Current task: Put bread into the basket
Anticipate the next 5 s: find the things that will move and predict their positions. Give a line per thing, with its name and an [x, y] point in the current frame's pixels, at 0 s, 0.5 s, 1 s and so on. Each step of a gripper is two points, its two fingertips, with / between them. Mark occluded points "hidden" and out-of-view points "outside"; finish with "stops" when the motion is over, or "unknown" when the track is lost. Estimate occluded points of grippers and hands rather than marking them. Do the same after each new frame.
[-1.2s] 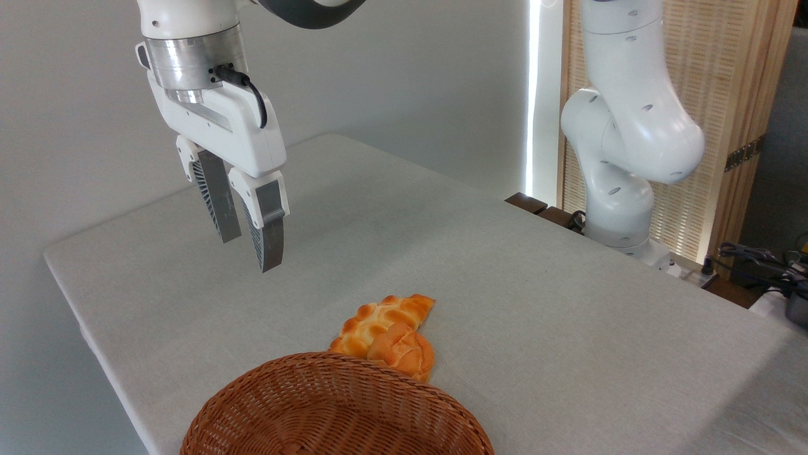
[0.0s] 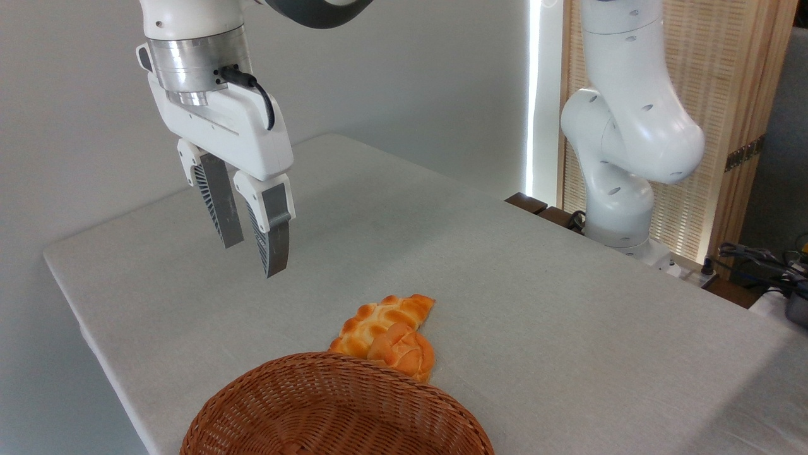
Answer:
white two-finger gripper: [234, 244]/[275, 274] [236, 245]/[279, 275] [238, 247]/[282, 276] [240, 246]/[284, 276] [244, 245]/[288, 275] [263, 247]/[306, 276] [258, 209]/[298, 238] [264, 214]/[303, 243] [291, 232]/[332, 260] [327, 245]/[368, 276] [336, 265]/[381, 294]

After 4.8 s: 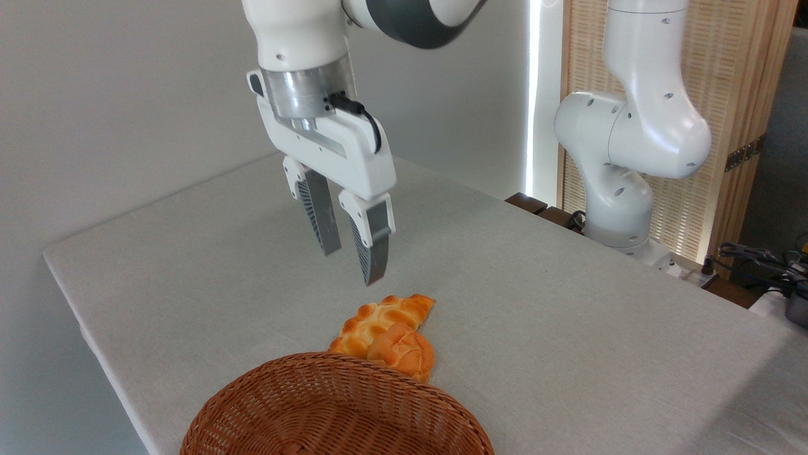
round knotted bread roll: [400, 355] [400, 355] [400, 355] [401, 356] [402, 357] [404, 359] [406, 361] [377, 352] [339, 340] [302, 328] [278, 411]
white two-finger gripper: [332, 252]/[374, 282] [343, 286]/[392, 312] [353, 320]/[411, 343] [362, 343]/[423, 364] [367, 350]/[427, 370] [373, 356]/[431, 375] [381, 358]/[421, 373] [353, 345]/[391, 363] [317, 330]/[358, 352] [280, 314]/[325, 341] [268, 301]/[322, 332]

